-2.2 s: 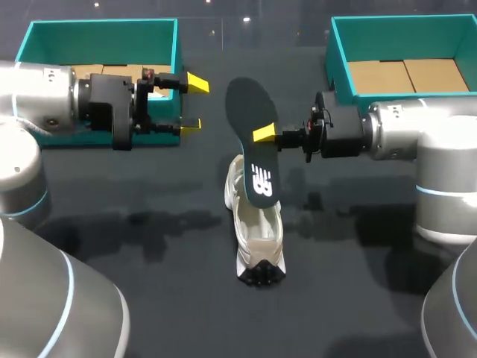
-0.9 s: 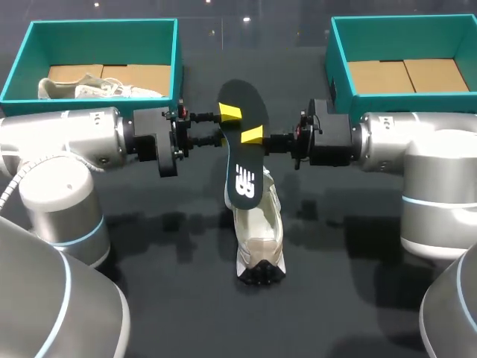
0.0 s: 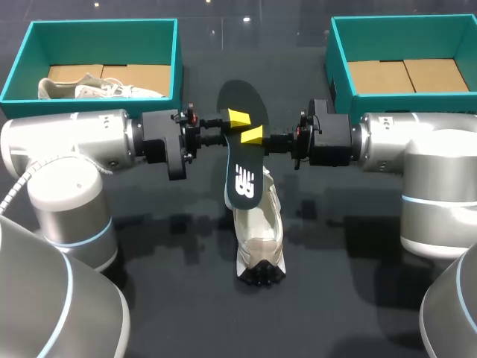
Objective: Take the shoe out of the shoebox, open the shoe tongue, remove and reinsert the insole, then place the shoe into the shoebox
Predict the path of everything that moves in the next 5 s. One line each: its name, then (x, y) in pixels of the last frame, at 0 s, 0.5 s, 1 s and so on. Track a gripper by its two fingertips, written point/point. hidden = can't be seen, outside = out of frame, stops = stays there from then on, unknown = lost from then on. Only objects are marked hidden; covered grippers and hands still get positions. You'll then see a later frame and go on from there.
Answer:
black insole with white logo: (243, 142) (243, 142) (241, 143) (231, 155) (215, 174) (203, 177) (203, 181) (193, 183) (203, 194) (216, 209) (217, 214)
robot's left gripper: (249, 122)/(248, 131) (251, 124)/(250, 129) (252, 126)/(252, 127) (239, 134)/(239, 136) (228, 156)/(227, 159) (224, 164)/(224, 166) (228, 171)/(228, 174) (219, 177)/(218, 180) (235, 204)/(234, 207) (242, 213)/(241, 216) (240, 220)/(240, 223)
robot's right gripper: (241, 139)/(241, 141) (241, 139)/(241, 141) (242, 135)/(242, 140) (270, 126)/(266, 147) (289, 131)/(282, 152) (299, 151)/(296, 154) (302, 180)/(298, 168) (306, 194)/(309, 177) (307, 219)/(303, 187) (304, 225)/(301, 191) (302, 236)/(294, 196)

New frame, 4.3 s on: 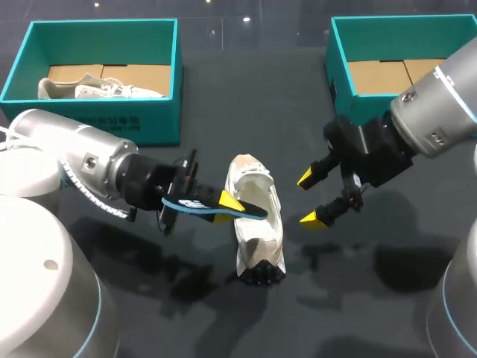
black insole with white logo: (215, 207) (217, 212) (218, 216) (217, 218) (218, 222) (219, 226) (217, 227) (220, 229) (233, 228) (241, 227) (243, 224)
robot's left gripper: (241, 213)/(240, 216) (239, 211)/(239, 214) (243, 222)/(242, 225) (241, 222)/(240, 225) (242, 226)/(242, 229) (242, 229)/(242, 232) (242, 230)/(242, 233) (243, 232)/(242, 235) (254, 231)/(254, 234) (259, 231)/(259, 234) (264, 231)/(264, 234)
robot's right gripper: (303, 225)/(301, 191) (305, 234)/(298, 196) (296, 241)/(289, 201) (295, 252)/(283, 211) (290, 254)/(281, 214) (288, 256)/(282, 219) (284, 252)/(281, 215) stops

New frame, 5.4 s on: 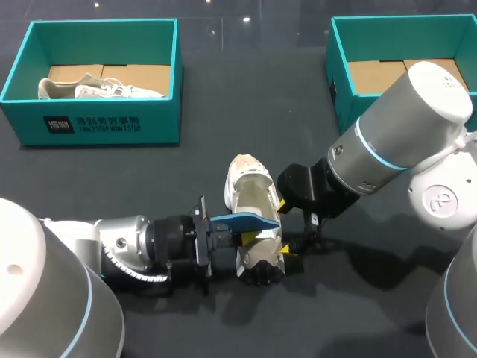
black insole with white logo: (245, 222) (248, 222) (250, 221) (253, 219) (256, 219) (256, 219) (256, 220) (257, 222) (256, 219) (254, 212) (256, 212)
robot's left gripper: (261, 228)/(262, 231) (264, 227)/(264, 230) (262, 224)/(262, 227) (262, 221)/(262, 223) (264, 220)/(264, 222) (264, 215)/(265, 222) (264, 212)/(266, 223) (265, 219)/(266, 223) (263, 218)/(263, 221) (261, 218)/(261, 220) (266, 213)/(267, 224)

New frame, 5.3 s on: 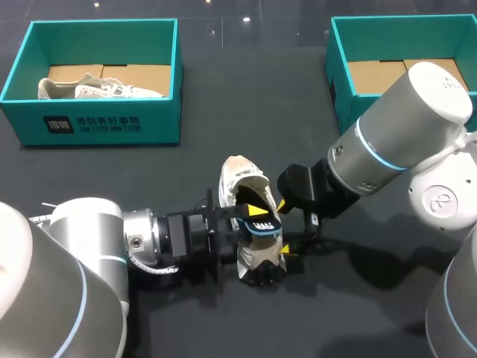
robot's left gripper: (267, 215)/(268, 226) (265, 223)/(265, 225) (262, 219)/(262, 221) (266, 213)/(267, 221) (265, 216)/(266, 228) (260, 222)/(260, 224) (260, 217)/(260, 219) (262, 214)/(263, 224) (258, 226)/(258, 227) (257, 221)/(257, 222) (260, 216)/(259, 228)

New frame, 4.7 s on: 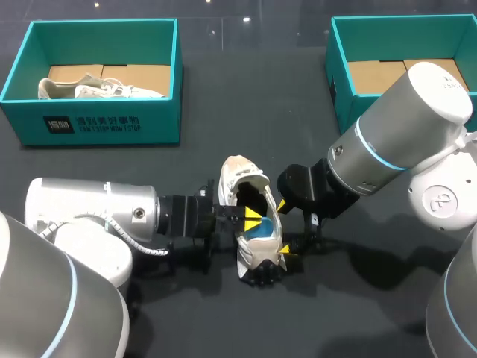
robot's left gripper: (259, 220)/(259, 221) (257, 218)/(256, 229) (254, 227)/(253, 236) (258, 223)/(257, 228) (253, 221)/(250, 235) (252, 220)/(249, 234) (230, 226)/(225, 240) (201, 229)/(193, 244) (170, 219)/(158, 236) (154, 211)/(139, 225) (149, 210)/(149, 210)
robot's right gripper: (283, 253)/(280, 217) (283, 253)/(280, 217) (283, 253)/(280, 217) (283, 253)/(280, 217) (283, 253)/(280, 217) (283, 253)/(280, 217) (283, 253)/(280, 216) (304, 257)/(298, 220) (325, 259)/(320, 221) stops

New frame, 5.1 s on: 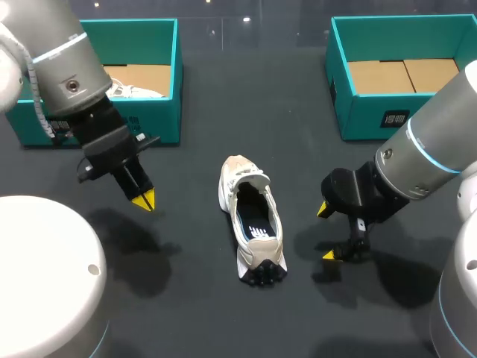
robot's left gripper: (150, 209)/(150, 209) (168, 217)/(168, 217) (178, 217)/(178, 217) (203, 219)/(203, 219) (218, 217)/(218, 217) (246, 223)/(246, 223) (262, 241)/(262, 241) (264, 237)/(264, 237) (267, 240)/(267, 240) (271, 231)/(271, 231) (269, 241)/(269, 241)
robot's right gripper: (327, 259)/(321, 221) (327, 259)/(321, 221) (327, 259)/(321, 221) (347, 255)/(341, 217) (364, 257)/(357, 218) stops

